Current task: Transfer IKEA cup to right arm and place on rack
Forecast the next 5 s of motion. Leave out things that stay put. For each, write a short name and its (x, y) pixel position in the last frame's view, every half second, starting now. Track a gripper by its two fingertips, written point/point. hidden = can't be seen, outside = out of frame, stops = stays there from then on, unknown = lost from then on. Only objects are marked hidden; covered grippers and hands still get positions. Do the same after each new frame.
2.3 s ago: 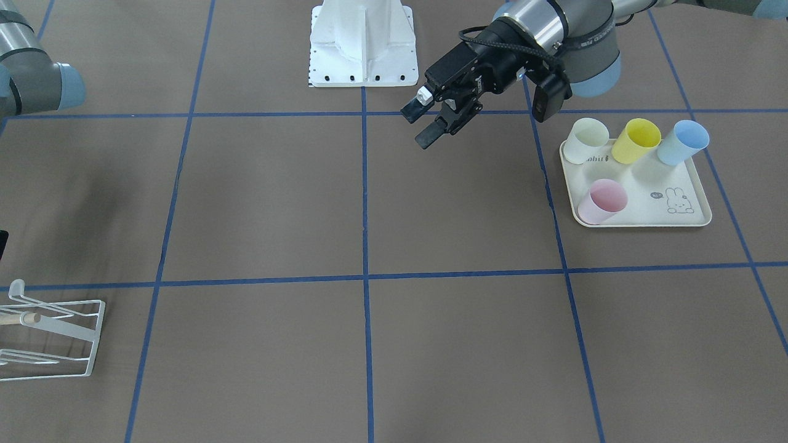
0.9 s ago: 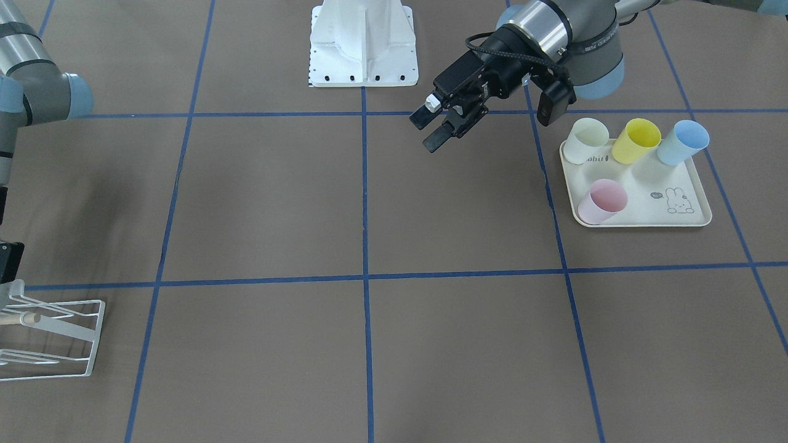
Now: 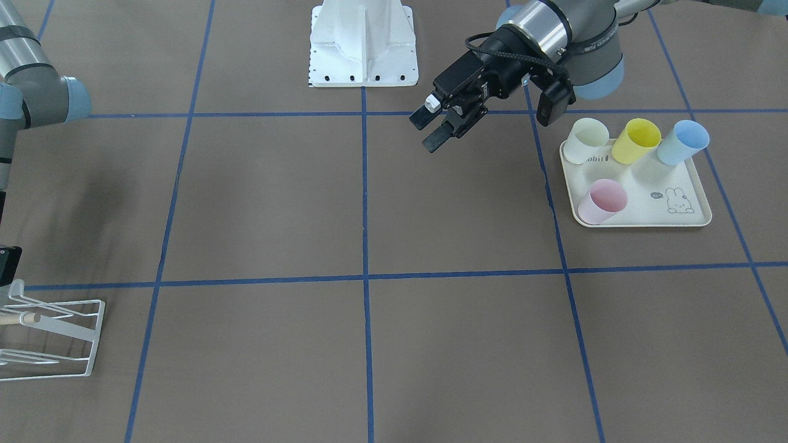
robot's left gripper: (425, 147)/(414, 124) (425, 148)/(414, 125) (426, 145)/(414, 122) (477, 145)/(463, 121) (593, 164)/(570, 142) (658, 171)/(621, 154) (680, 178)/(633, 169) (665, 189)/(621, 182) (641, 198)/(601, 191) (634, 200)/(603, 194) (630, 201)/(607, 197)
robot's right gripper: outside outside outside outside (7, 224)/outside (66, 201)/(27, 213) (131, 188)/(104, 197) (166, 187)/(141, 197) (173, 188)/(148, 197) stops

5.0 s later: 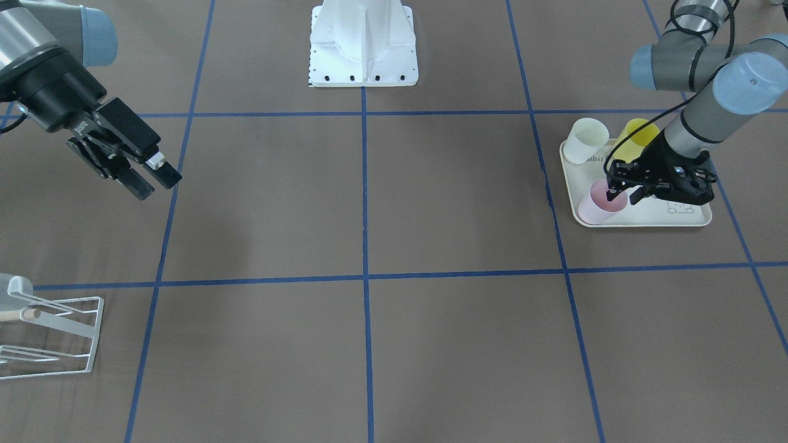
pink cup: (602, 202) (602, 202) (610, 203) (619, 205) (592, 222) (541, 251) (499, 239) (465, 216) (435, 191) (404, 166) (378, 153)
robot's left gripper: (630, 201)/(607, 197) (623, 201)/(614, 200) (619, 197)/(618, 197) (646, 193)/(645, 193) (613, 220)/(612, 220) (552, 237)/(552, 237) (499, 225)/(499, 226) (486, 206)/(487, 206) (426, 174)/(427, 174) (403, 153)/(404, 153) (376, 145)/(377, 145)
robot's right gripper: (177, 185)/(152, 196) (177, 185)/(152, 196) (178, 184)/(152, 195) (179, 182)/(153, 194) (177, 188)/(152, 199) (183, 193)/(157, 204) (229, 183)/(206, 196) (282, 157)/(268, 178) (324, 136)/(312, 161) (334, 131)/(322, 157) (338, 132)/(325, 157)

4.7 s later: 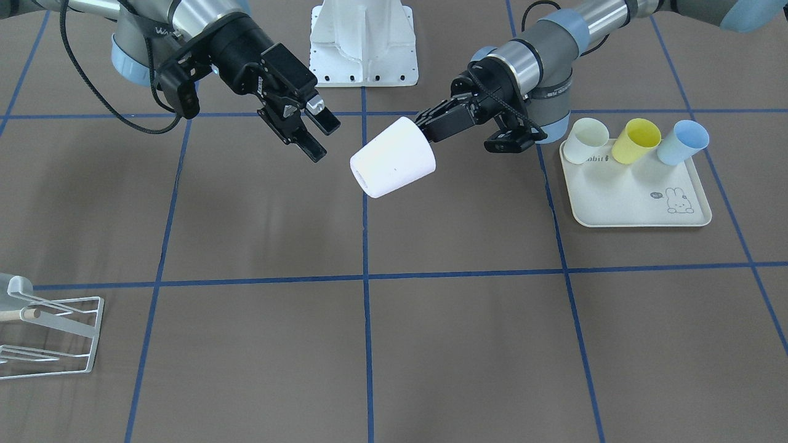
pink cup: (393, 158) (370, 150) (355, 143) (346, 138) (339, 132) (337, 128) (338, 127) (318, 140) (293, 157) (186, 229) (41, 261)
robot's left gripper: (393, 150)/(394, 150) (370, 142)/(370, 142) (358, 137)/(358, 137) (352, 133)/(352, 133) (342, 125)/(343, 125) (340, 122)/(340, 122) (337, 120)/(344, 119) (342, 118)/(361, 114) (364, 116)/(383, 106) (409, 120)/(422, 102) (431, 122)/(426, 100)
robot's right gripper: (336, 132)/(323, 157) (339, 132)/(326, 157) (341, 132)/(328, 157) (343, 132)/(329, 156) (343, 132)/(329, 157) (343, 133)/(330, 156) (344, 140)/(335, 159) (342, 144)/(334, 162) (296, 173)/(291, 191) (196, 251)/(174, 256) (23, 283)/outside

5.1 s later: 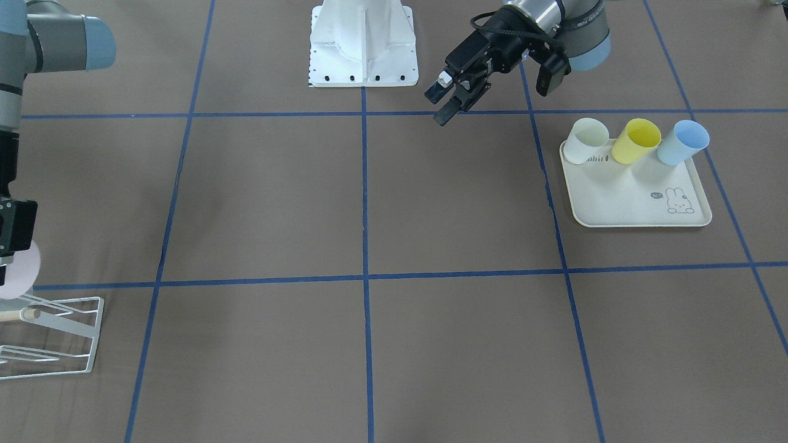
pink cup: (10, 267) (9, 270) (8, 272) (13, 275) (19, 276) (24, 279) (32, 283) (39, 288) stops
robot's left gripper: (436, 121)/(428, 99) (445, 123)/(435, 102) (445, 123)/(435, 102) (445, 124)/(435, 103) (446, 124)/(435, 104) (446, 124)/(435, 104) (450, 126)/(439, 106) (519, 141)/(493, 124) (637, 146)/(599, 135) (694, 140)/(650, 130) (730, 145)/(685, 136)
robot's right gripper: outside outside outside (6, 297)/outside (16, 298)/outside (25, 296)/outside (38, 286)/outside (69, 246)/(2, 241) (133, 200)/(74, 204) (186, 180)/(137, 188) (212, 174)/(165, 183)

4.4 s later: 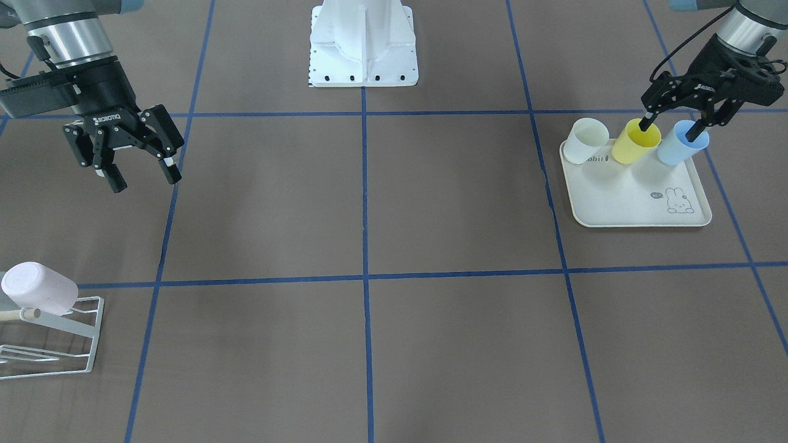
light blue cup: (682, 143) (682, 143) (682, 143) (682, 143) (682, 143) (682, 143) (682, 143) (681, 141) (679, 143) (662, 179) (645, 216)
robot's left gripper: (686, 140)/(643, 130) (725, 146)/(681, 136) (737, 145)/(694, 135) (739, 148)/(697, 139) (736, 147)/(698, 140) (727, 147)/(698, 142) (720, 148)/(694, 142) (708, 147)/(689, 143) (701, 143)/(700, 142) (755, 160)/(754, 160) (769, 218)/(768, 218)
robot's right gripper: (175, 183)/(124, 191) (210, 174)/(162, 183) (218, 174)/(170, 183) (220, 173)/(173, 183) (220, 173)/(173, 182) (221, 173)/(174, 182) (221, 173)/(174, 182) stops

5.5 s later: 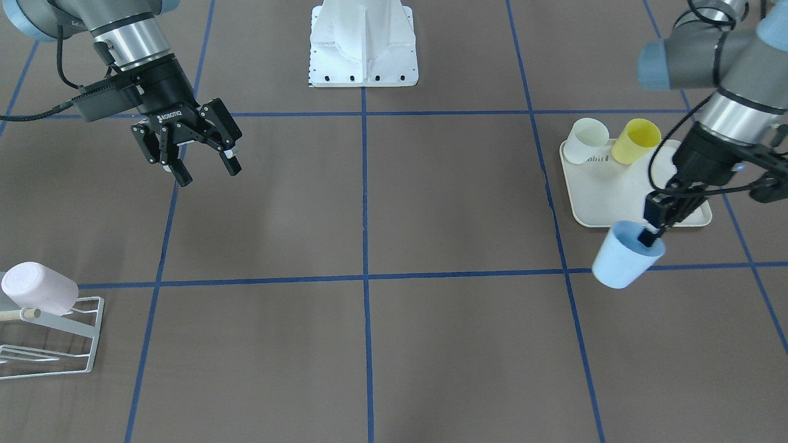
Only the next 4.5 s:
light blue cup: (627, 255) (548, 238) (469, 222) (418, 197) (381, 168) (364, 157) (354, 151) (348, 146) (342, 141) (342, 139)
robot's left gripper: (644, 243)/(643, 243) (492, 228)/(491, 228) (440, 211)/(440, 211) (419, 185)/(419, 185) (379, 155)/(379, 155) (364, 146)/(364, 146) (358, 142)/(358, 142) (349, 135)/(350, 135) stops
robot's right gripper: (237, 174)/(191, 184) (292, 175)/(253, 185) (329, 172)/(304, 188) (335, 159)/(317, 178) (344, 143)/(333, 170) (344, 142)/(337, 170) (341, 140)/(336, 169) (340, 141)/(335, 169) (340, 141)/(336, 170) (341, 151)/(339, 171)

